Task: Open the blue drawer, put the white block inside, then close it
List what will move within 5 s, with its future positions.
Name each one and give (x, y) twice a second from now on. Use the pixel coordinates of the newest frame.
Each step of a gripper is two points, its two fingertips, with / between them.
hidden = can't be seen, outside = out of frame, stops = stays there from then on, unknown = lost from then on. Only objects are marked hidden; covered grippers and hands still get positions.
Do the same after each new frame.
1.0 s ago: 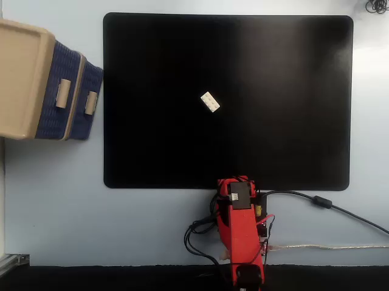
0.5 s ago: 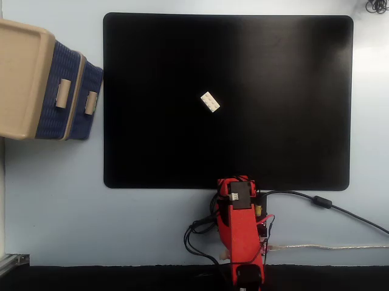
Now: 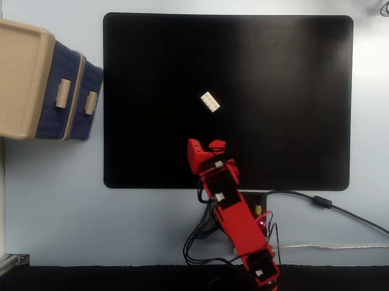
white block: (210, 102) (210, 102) (210, 102) (210, 102) (210, 102) (210, 102) (210, 102) (210, 102) (210, 101) (206, 96) (124, 95)
blue drawer with beige handle: (79, 100) (79, 100) (79, 100) (81, 100) (90, 102) (98, 103) stops
red gripper: (191, 141)/(211, 145) (117, 112)/(126, 118) (90, 103)/(99, 108) (86, 97)/(95, 104) (107, 103)/(114, 110) (146, 114)/(156, 115) (187, 118)/(206, 110) (198, 109)/(217, 100) (203, 104)/(216, 98) (199, 95)/(213, 96) (117, 92)/(134, 96)

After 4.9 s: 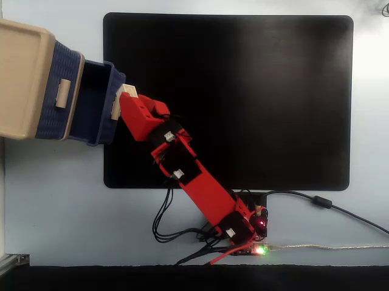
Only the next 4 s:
white block: (128, 95) (108, 94) (93, 92) (88, 89) (81, 87) hidden hidden hidden hidden
blue drawer with beige handle: (98, 103) (98, 103) (98, 103) (97, 103) (87, 101) (78, 100) stops
red gripper: (123, 93)/(139, 96) (90, 89)/(114, 94) (93, 92)/(118, 97) (120, 103)/(139, 105) (99, 102)/(117, 105) (101, 114)/(119, 118) (150, 140)/(164, 142) (198, 165)/(208, 167) (237, 186)/(243, 187)

